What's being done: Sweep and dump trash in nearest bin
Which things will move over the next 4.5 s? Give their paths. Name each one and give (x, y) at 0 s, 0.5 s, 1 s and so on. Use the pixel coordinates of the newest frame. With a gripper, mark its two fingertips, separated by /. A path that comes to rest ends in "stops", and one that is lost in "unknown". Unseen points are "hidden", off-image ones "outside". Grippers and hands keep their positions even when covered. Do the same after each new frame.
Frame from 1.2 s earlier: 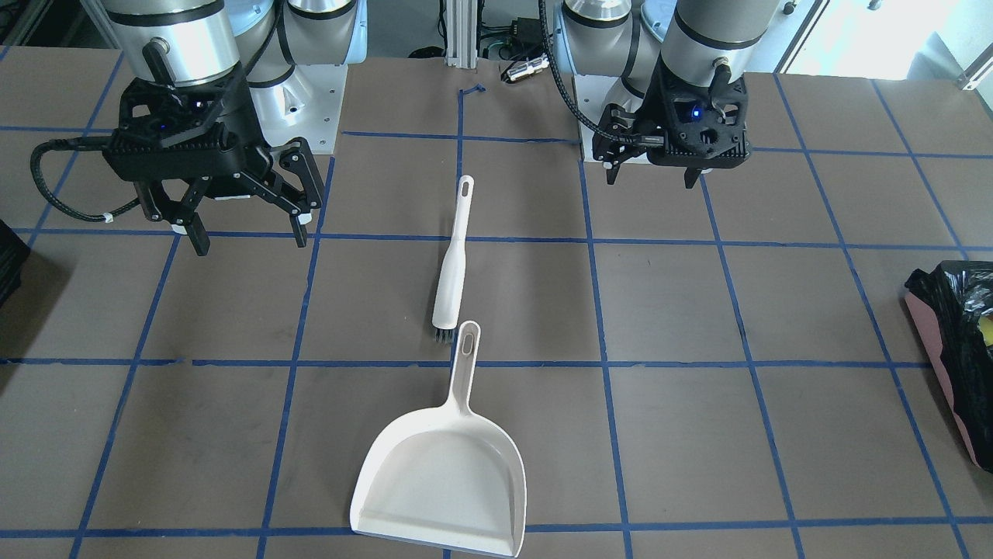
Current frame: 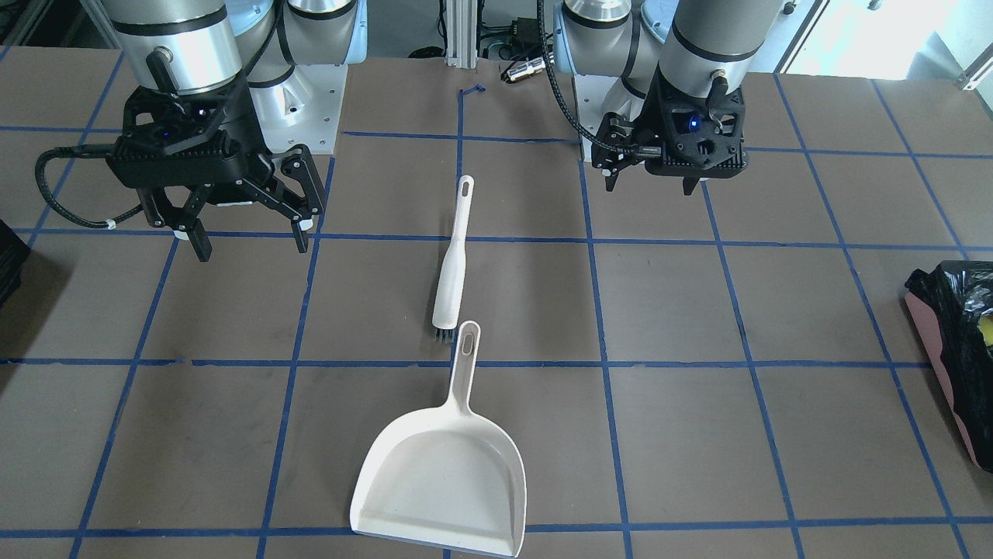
robot's right gripper: (301, 250)/(210, 257) (302, 251)/(213, 258) (304, 259)/(215, 266) (306, 264)/(218, 270) stops

